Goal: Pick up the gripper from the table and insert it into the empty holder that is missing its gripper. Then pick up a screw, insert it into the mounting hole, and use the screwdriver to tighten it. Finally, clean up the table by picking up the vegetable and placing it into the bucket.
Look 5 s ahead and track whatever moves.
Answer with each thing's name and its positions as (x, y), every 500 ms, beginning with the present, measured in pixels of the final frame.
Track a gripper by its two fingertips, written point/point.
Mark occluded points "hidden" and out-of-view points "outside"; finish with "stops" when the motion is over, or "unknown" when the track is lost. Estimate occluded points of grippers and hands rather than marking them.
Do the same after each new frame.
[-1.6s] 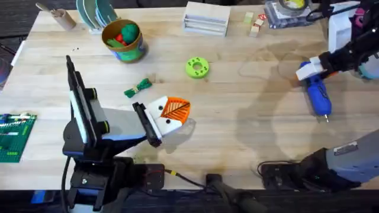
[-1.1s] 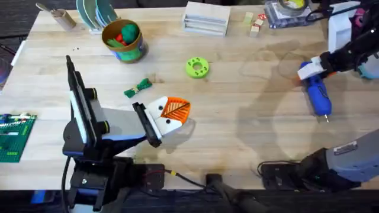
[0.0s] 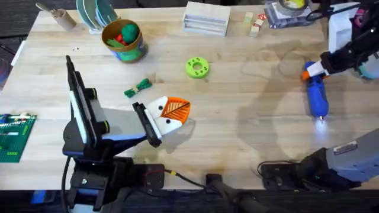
blue electric screwdriver: (316, 91) (336, 60) (347, 36) (316, 36) (256, 12) (203, 13) (169, 32) (156, 40) (148, 43) (145, 38) (148, 40)
right gripper: (304, 77)/(322, 76) (330, 38)/(350, 39) (347, 9)/(368, 11) (320, 11)/(340, 14) (253, 0)/(274, 0) (192, 0)/(212, 0) (152, 9)/(168, 0) (138, 22)/(153, 6) (130, 35)/(144, 13) (125, 28)/(139, 4) (128, 30)/(142, 6)

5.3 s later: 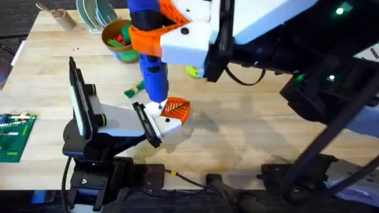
blue electric screwdriver: (150, 41) (149, 42) (149, 43) (150, 43) (150, 43) (150, 44) (150, 41) (149, 39) (192, 12) hidden hidden
right gripper: (130, 31)/(143, 8) (129, 33)/(143, 10) (129, 35)/(143, 12) (131, 34)/(146, 11) (131, 33)/(146, 11) (132, 34)/(146, 12) (131, 32)/(145, 9) (130, 30)/(144, 7) (177, 1)/(191, 0) (228, 33)/(233, 18) (226, 55)/(230, 35)

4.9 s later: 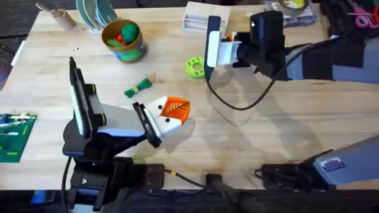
left gripper: (189, 101)/(190, 104) (189, 101)/(190, 104) (184, 95)/(195, 111) (181, 89)/(199, 118) (173, 82)/(195, 107) (104, 62)/(147, 67) (98, 59)/(122, 63) (111, 62)/(126, 73) (118, 67)/(137, 83) (124, 73)/(148, 92) (128, 76)/(152, 95)
right gripper: (227, 51)/(230, 36) (225, 69)/(231, 31) (219, 54)/(242, 14) (216, 33)/(246, 5) (217, 26)/(249, 3) stops

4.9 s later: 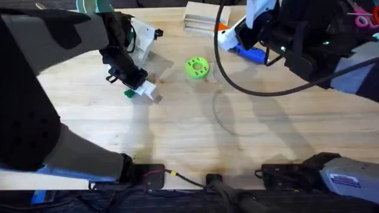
green toy vegetable bundle: (138, 88) (137, 78) (132, 58) (119, 26) (117, 35) stops
left gripper: (128, 77)/(153, 98) (131, 72)/(146, 83) (129, 55)/(137, 59) (115, 24)/(124, 25) (106, 33)/(127, 30) (93, 31)/(133, 26) (85, 20)/(124, 19) (76, 9)/(115, 11) (81, 7)/(118, 11) (97, 14)/(129, 16) (97, 14)/(129, 16)

